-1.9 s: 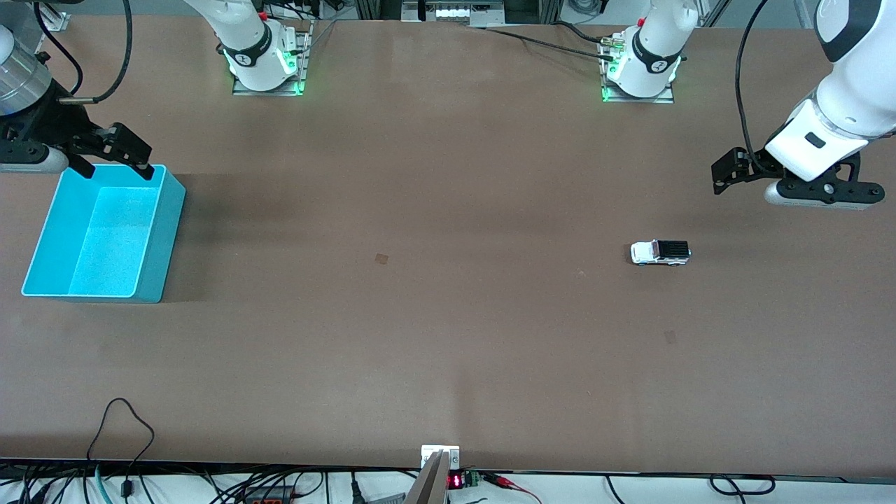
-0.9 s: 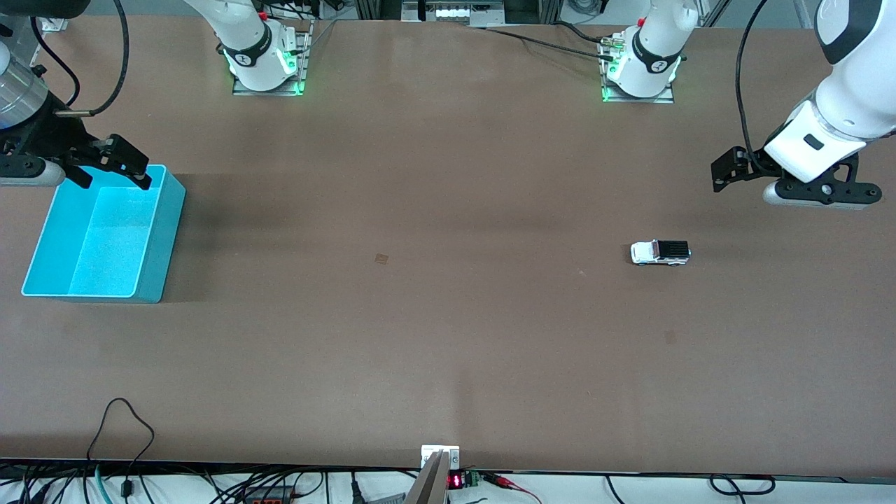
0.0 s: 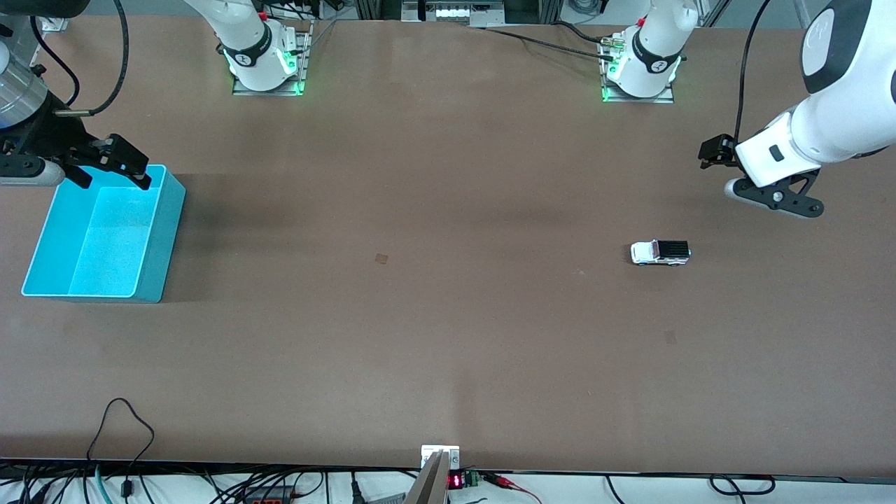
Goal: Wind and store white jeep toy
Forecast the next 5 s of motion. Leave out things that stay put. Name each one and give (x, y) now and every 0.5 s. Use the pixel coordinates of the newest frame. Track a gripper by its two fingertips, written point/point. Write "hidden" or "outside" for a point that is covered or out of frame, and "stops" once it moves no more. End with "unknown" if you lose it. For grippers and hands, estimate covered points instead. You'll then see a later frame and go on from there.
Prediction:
white jeep toy: (661, 252) (661, 252) (661, 252) (661, 252) (661, 252) (661, 252) (661, 252) (663, 252) (689, 252) (711, 252) (730, 252)
robot's left gripper: (705, 164)/(754, 178) (701, 163)/(739, 192) (695, 184)/(716, 222) (675, 213)/(684, 250) (667, 229)/(674, 264) (666, 231)/(672, 265) (666, 242)/(668, 259) (666, 242)/(669, 259) (691, 242)/(693, 260) (724, 242)/(727, 259) (740, 242)/(743, 260)

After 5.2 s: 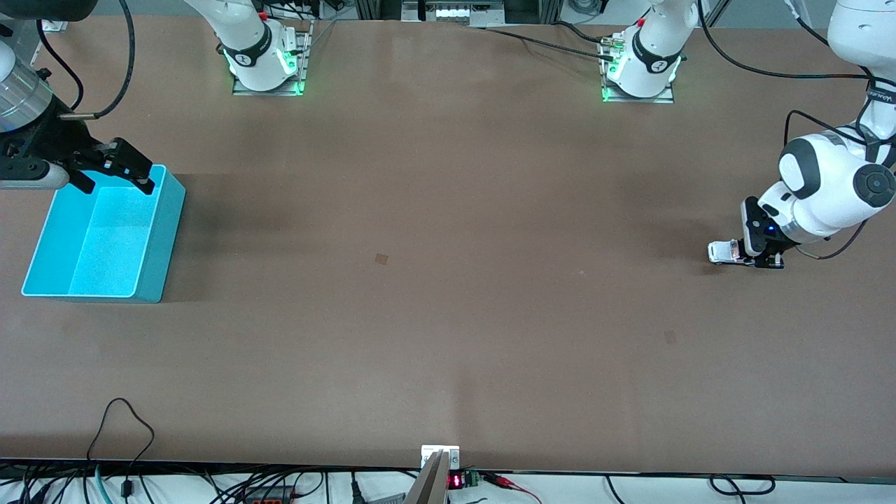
white jeep toy: (738, 252) (737, 251) (735, 251) (709, 250) (644, 248) (552, 245) (446, 243) (343, 239) (248, 237) (220, 236) (206, 235)
robot's left gripper: (745, 242)/(748, 260) (750, 243)/(752, 260) (745, 236)/(747, 262) (770, 228)/(771, 265) (775, 216)/(788, 256) (742, 209)/(775, 241) (723, 227)/(775, 239) (743, 221)/(798, 220) (738, 205)/(793, 206) stops
robot's right gripper: (95, 190)/(149, 190) (95, 190)/(149, 190) (107, 190)/(162, 188) (117, 200)/(170, 198) (117, 201)/(171, 199) (117, 201)/(170, 199) (116, 201)/(169, 199) (115, 201)/(169, 199) (115, 201)/(169, 199) (115, 201)/(169, 199) (129, 194)/(182, 182)

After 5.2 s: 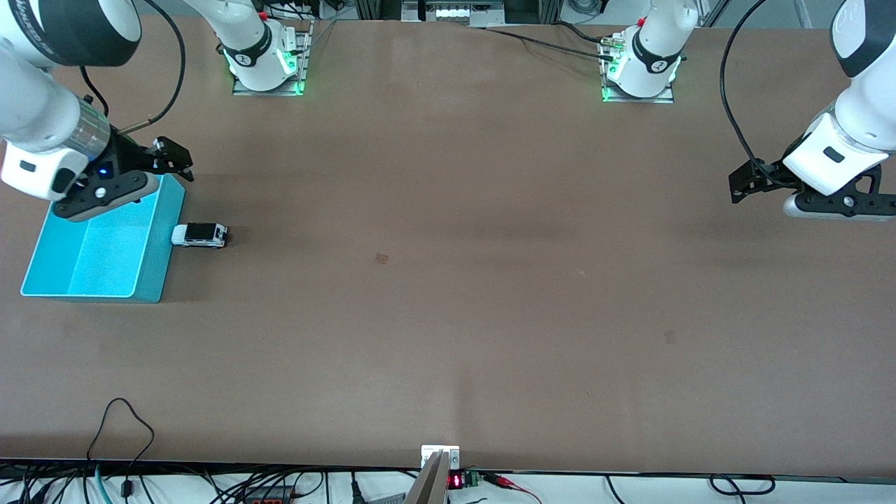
white jeep toy: (200, 235) (200, 235) (200, 235) (200, 235) (200, 235) (199, 238) (196, 242) (175, 248) (128, 253) (112, 236) (123, 223)
robot's right gripper: (140, 198)/(189, 177) (171, 220)/(200, 185) (183, 243)/(196, 207) (187, 251)/(197, 216) (197, 251)/(207, 218) (201, 246)/(207, 225) (207, 251)/(213, 233) (175, 264)/(189, 246) (115, 263)/(138, 252) (96, 244)/(119, 241) (110, 229)/(129, 229)

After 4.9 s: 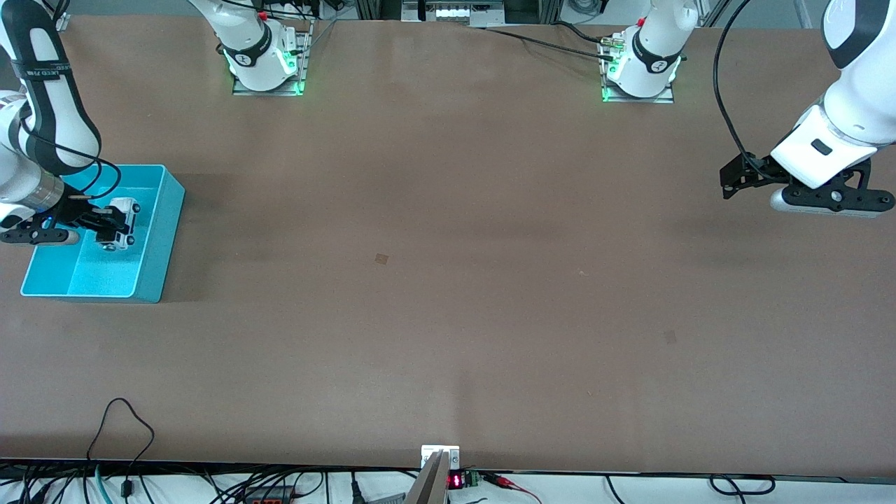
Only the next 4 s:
robot's right gripper: (106, 230)/(126, 230) (125, 225)/(143, 226) (114, 226)/(143, 226) (80, 221)/(119, 219) (79, 230)/(125, 218) (98, 228)/(147, 215) (98, 207)/(151, 196) (71, 205)/(130, 195) (81, 197)/(139, 192)

